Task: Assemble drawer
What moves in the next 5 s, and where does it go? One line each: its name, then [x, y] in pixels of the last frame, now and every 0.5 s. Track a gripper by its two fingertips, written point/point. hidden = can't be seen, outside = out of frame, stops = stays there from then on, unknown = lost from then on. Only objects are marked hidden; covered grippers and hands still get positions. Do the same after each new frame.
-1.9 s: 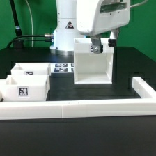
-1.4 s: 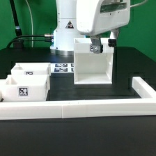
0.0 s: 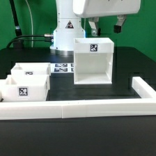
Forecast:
white drawer housing: [94, 61] [94, 61] [94, 61] [93, 61] [92, 61] [92, 61] [95, 64] [101, 68] [105, 71] [100, 72] [102, 71]
gripper: [98, 35]/[116, 32] [99, 34]/[120, 33] [99, 34]/[120, 33] [98, 44]/[119, 42] [103, 45]/[114, 44] [108, 44]/[109, 44] [110, 45]/[111, 45] [122, 50]/[123, 50] [124, 51]/[125, 51] [122, 54]/[123, 53] [123, 54]/[124, 53]

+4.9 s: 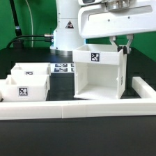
white drawer housing: [100, 71] [108, 71] [115, 70] [120, 70] [124, 73] [127, 76] [128, 77] stops
gripper: [122, 54]/[124, 54] [125, 55]/[127, 55] [127, 54]/[128, 54] [127, 56]/[128, 56] [130, 58]/[130, 58] [134, 62]/[135, 62] [136, 63]/[137, 63] [132, 62]/[142, 64] [116, 46]/[132, 45] [105, 49]/[127, 46] [82, 51]/[111, 46]

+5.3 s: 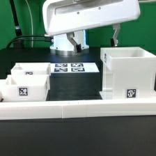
white drawer tray with knob: [26, 88] [26, 88] [26, 88] [26, 88] [26, 88] [26, 88] [26, 88] [25, 88] [24, 88] [26, 87] [36, 81]
gripper: [81, 51]/[110, 46] [56, 56]/[83, 53] [56, 56]/[83, 53] [48, 69]/[74, 68] [38, 72]/[64, 72] [36, 79]/[61, 78] [32, 87]/[57, 87] [33, 89]/[55, 88] [44, 88]/[45, 88] [44, 88]/[45, 88] [58, 79]/[60, 79]

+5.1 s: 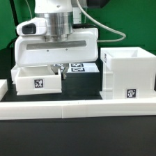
white drawer tray with knob: [39, 80] [44, 82] [48, 83] [57, 85] [62, 86] [67, 88] [72, 88] [77, 88] [81, 88] [83, 89] [86, 91]
gripper: [58, 80]/[59, 80] [60, 80]/[61, 80] [58, 81]/[60, 81] [61, 81]/[62, 81] [63, 82]/[63, 82] [64, 83]/[64, 82] [67, 83]/[67, 83] [72, 84]/[72, 84] [74, 84]/[74, 84] [75, 85]/[75, 85] [77, 87]/[77, 86]

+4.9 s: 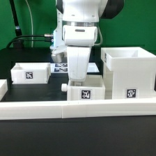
white drawer tray with knob: [86, 91] [87, 92] [88, 92] [90, 91] [91, 93] [92, 93] stops
gripper: [78, 87]/[78, 86] [79, 87]/[79, 86] [79, 87]/[79, 87] [79, 87]/[79, 86] [79, 88]/[79, 88] [80, 89]/[80, 88] [81, 89]/[80, 89] [82, 90]/[82, 89] stops

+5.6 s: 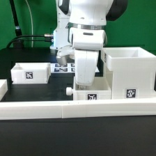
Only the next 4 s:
white drawer tray with knob: [92, 93] [92, 93] [92, 93] [93, 93] [93, 92] [93, 93] [96, 92] stops
gripper: [81, 89]/[81, 89] [81, 89]/[81, 89] [82, 89]/[81, 88] [81, 89]/[81, 89] [82, 89]/[82, 88] [83, 89]/[83, 88] [83, 89]/[83, 88] [85, 89]/[85, 88] [85, 89]/[85, 88]

